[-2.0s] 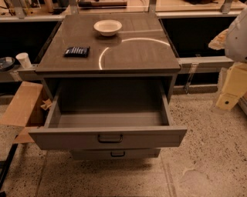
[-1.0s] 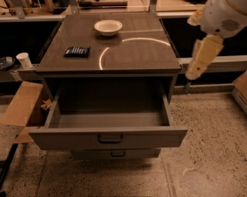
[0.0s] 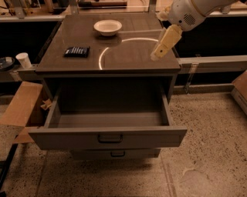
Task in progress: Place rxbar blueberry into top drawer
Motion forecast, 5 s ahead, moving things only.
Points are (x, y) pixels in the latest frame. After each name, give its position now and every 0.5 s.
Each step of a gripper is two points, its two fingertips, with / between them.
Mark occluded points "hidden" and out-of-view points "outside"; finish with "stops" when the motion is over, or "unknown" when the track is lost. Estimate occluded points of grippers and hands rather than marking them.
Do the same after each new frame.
robot gripper: (153, 57)/(157, 16) (146, 58)/(153, 19) (132, 55)/(141, 20) (118, 51)/(130, 20) (110, 52)/(123, 24) (101, 55)/(114, 29) (92, 59)/(105, 33) (88, 61)/(101, 35) (84, 62)/(97, 37) (79, 60)/(92, 36) (76, 59)/(90, 37)

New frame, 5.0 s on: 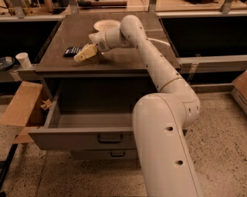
dark blue rxbar blueberry packet: (77, 52) (77, 52) (78, 52) (78, 50) (78, 46) (79, 46) (78, 52) (79, 53) (85, 66) (87, 88) (87, 102)
robot gripper: (76, 59)/(90, 37) (73, 58)/(87, 39) (73, 55)/(82, 43) (74, 52)/(79, 45) (75, 48)/(79, 40) (76, 48)/(79, 39) (75, 55)/(78, 45) (76, 56)/(78, 45) (83, 71)/(85, 58) (84, 93)/(87, 81) (83, 107)/(86, 95)

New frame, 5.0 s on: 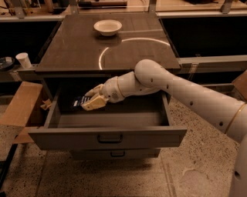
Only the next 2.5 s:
dark blue rxbar blueberry packet: (87, 102) (93, 105) (101, 107) (102, 110) (104, 113) (105, 115)
robot gripper: (83, 107)/(86, 95) (88, 110)/(91, 100) (95, 110)/(99, 101) (96, 110)/(101, 100) (97, 110)/(103, 99) (98, 110)/(104, 98)

